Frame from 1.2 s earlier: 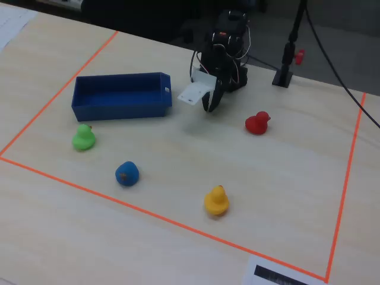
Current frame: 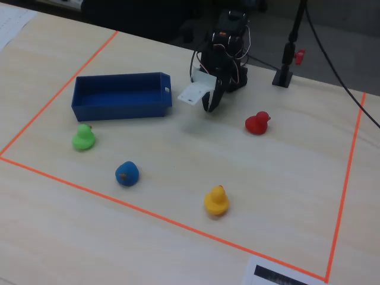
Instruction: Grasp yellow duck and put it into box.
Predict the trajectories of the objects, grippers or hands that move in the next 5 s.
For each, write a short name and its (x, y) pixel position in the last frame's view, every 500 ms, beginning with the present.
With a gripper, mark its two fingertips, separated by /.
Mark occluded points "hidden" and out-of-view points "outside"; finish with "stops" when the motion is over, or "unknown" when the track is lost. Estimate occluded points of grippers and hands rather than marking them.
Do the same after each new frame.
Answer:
gripper: (208, 112)/(208, 112) (208, 112)/(208, 112) (208, 112)/(208, 112) (208, 112)/(208, 112) (204, 111)/(207, 112) (203, 121)/(231, 125) (201, 131)/(236, 135) (213, 155)/(248, 157) (206, 181)/(240, 183) (205, 192)/(239, 195) (204, 203)/(232, 206)

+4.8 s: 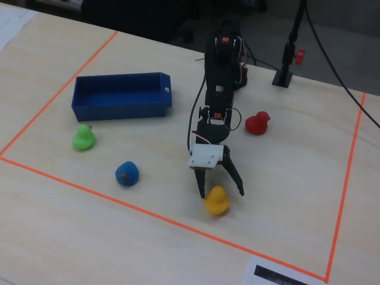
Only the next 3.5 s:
yellow rubber duck: (217, 201) (211, 199) (174, 156) (137, 113) (115, 90) (115, 93) stops
gripper: (204, 199)/(238, 202) (204, 205)/(207, 205) (133, 128)/(135, 129) (99, 74)/(100, 76) (101, 74)/(106, 89) (156, 104)/(156, 104) (194, 117)/(194, 117) (206, 113)/(206, 113)

